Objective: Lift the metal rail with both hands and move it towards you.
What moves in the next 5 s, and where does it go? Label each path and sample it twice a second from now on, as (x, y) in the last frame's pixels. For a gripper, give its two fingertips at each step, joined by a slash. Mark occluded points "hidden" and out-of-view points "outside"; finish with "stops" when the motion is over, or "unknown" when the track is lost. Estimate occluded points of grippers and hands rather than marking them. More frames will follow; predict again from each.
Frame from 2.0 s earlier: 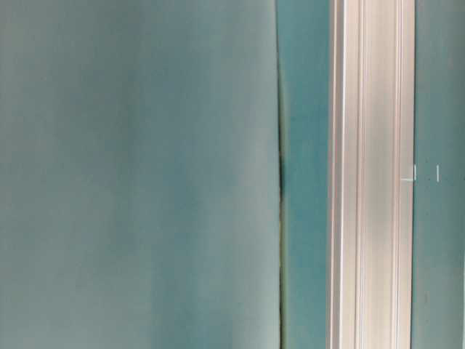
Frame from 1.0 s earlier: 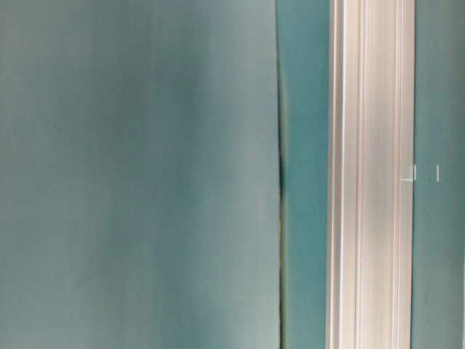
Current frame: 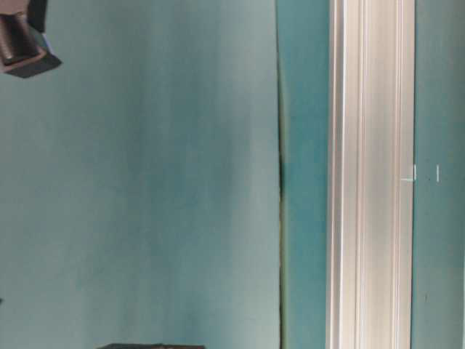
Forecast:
silver metal rail: (371, 177) (371, 177) (371, 177) (371, 177) (371, 177) (351, 176) (327, 175) (230, 176) (95, 175) (19, 176) (4, 177)
right gripper: outside (310, 1)/(302, 0) (329, 7)/(343, 0) (349, 8)/(368, 0) (355, 4)/(369, 0) (341, 3)/(353, 0) (322, 2)/(333, 0) (217, 0)/(227, 0) outside outside outside
left gripper: (203, 348)/(202, 348) outside outside (350, 348)/(367, 348) outside outside outside outside outside outside outside

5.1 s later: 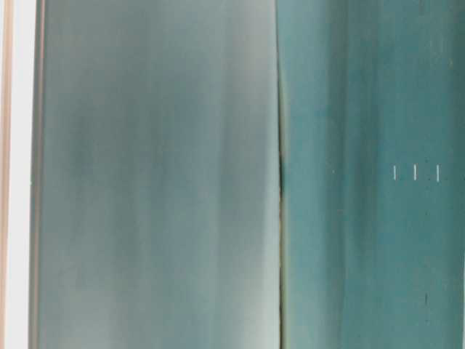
silver metal rail: (4, 177) (149, 173) (300, 167) (372, 173) (394, 176) (405, 177) (412, 176) (411, 176) (409, 173) (407, 171) (405, 169)

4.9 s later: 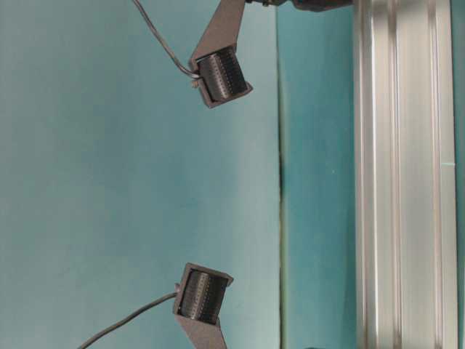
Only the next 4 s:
right gripper: (378, 0)/(392, 0) (379, 0)/(396, 0) (379, 2)/(397, 0) (378, 2)/(400, 0) (354, 8)/(381, 1) (243, 11)/(251, 7) (145, 16)/(143, 15) outside outside

